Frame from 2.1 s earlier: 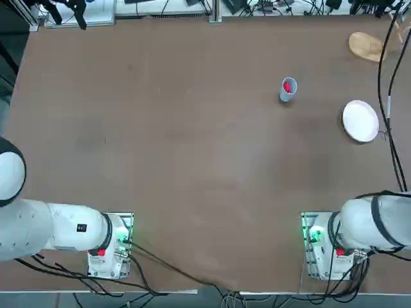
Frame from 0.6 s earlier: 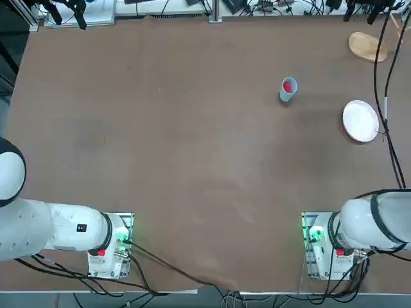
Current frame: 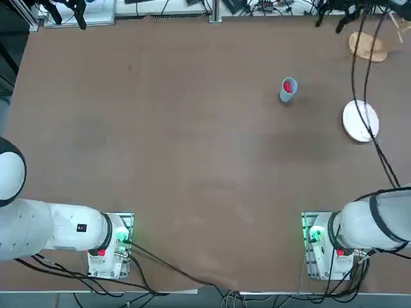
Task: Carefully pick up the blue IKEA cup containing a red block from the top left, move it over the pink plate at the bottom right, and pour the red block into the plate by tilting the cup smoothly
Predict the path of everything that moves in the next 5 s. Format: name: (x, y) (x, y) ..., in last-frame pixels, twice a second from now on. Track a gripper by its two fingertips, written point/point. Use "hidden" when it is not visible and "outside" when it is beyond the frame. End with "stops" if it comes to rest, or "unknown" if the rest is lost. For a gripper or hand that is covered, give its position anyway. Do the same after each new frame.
right gripper: (317, 26)/(338, 33) (300, 43)/(318, 52) (283, 60)/(298, 71) (277, 74)/(291, 84) (275, 80)/(289, 89) (276, 79)/(290, 88) (276, 81)/(290, 90) (276, 84)/(289, 91) (278, 85)/(288, 91) (280, 87)/(286, 90) (285, 85)/(288, 87)

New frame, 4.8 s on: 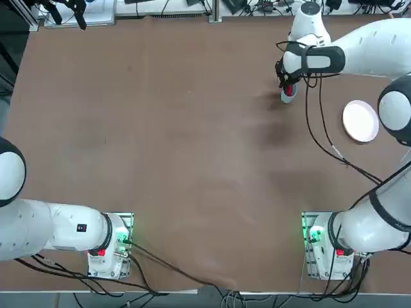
blue plastic cup: (289, 91) (295, 87) (303, 82) (316, 76) (331, 77) (344, 79) (352, 85) (356, 89) (356, 96) (355, 105) (357, 108)
red block: (289, 90) (295, 86) (303, 80) (315, 73) (331, 73) (342, 73) hidden hidden hidden hidden hidden
right gripper: (282, 88)/(285, 90) (288, 83)/(291, 85) (296, 77)/(299, 79) (308, 71)/(312, 72) (323, 71)/(327, 72) (337, 73)/(341, 74) (347, 79)/(350, 80) (355, 83)/(357, 83) (357, 90)/(359, 91) (358, 99)/(360, 101) (362, 103)/(364, 104)

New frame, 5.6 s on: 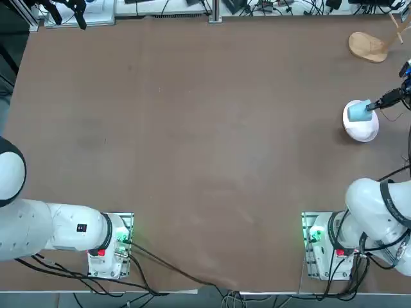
right gripper: (367, 107)/(368, 108) (370, 108)/(372, 109) (372, 109)/(373, 110) (372, 110)/(374, 111) (374, 112)/(375, 113) (374, 113)/(375, 114) (375, 114)/(376, 116) (375, 114)/(376, 116) (373, 115)/(374, 116) (374, 113)/(375, 115) (375, 112)/(375, 114)

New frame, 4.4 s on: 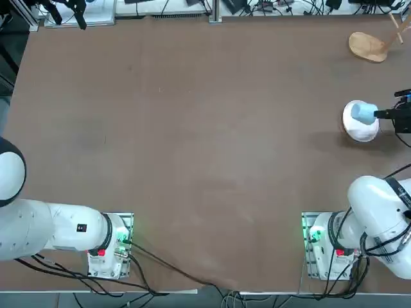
blue plastic cup: (364, 113) (365, 111) (365, 111) (366, 113) (370, 111) (369, 110) (362, 97) (354, 85) (347, 76) (340, 75) (327, 78)
right gripper: (374, 113)/(374, 115) (374, 112)/(375, 114) (375, 112)/(376, 114) (376, 114)/(376, 117) (380, 112)/(380, 115) (378, 110)/(379, 113) (371, 95)/(372, 97) (363, 80)/(364, 81) (351, 69)/(353, 71) (338, 67)/(341, 68) (323, 69)/(326, 71)

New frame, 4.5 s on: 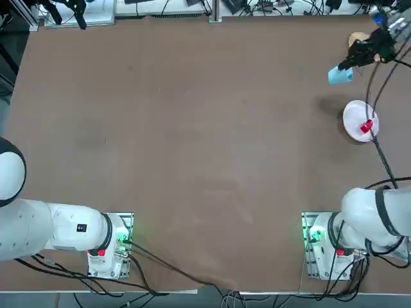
blue plastic cup: (340, 75) (327, 78) (313, 80) (305, 84) (301, 90) (299, 92) (296, 93) stops
right gripper: (338, 67)/(341, 68) (323, 69)/(326, 71) (308, 71)/(312, 73) (298, 76)/(302, 78) (294, 82)/(298, 84) (292, 84)/(296, 86) (289, 85)/(293, 87) (290, 85)/(293, 87) (290, 85)/(293, 88) (289, 84)/(295, 88) (288, 81)/(297, 87)

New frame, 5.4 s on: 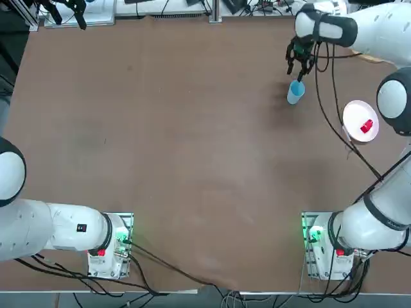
right gripper: (288, 74)/(299, 81) (291, 61)/(304, 68) (293, 48)/(310, 54) (302, 36)/(321, 40) (329, 24)/(351, 25) (346, 18)/(369, 18) (353, 18)/(376, 20) (359, 18)/(383, 22) stops

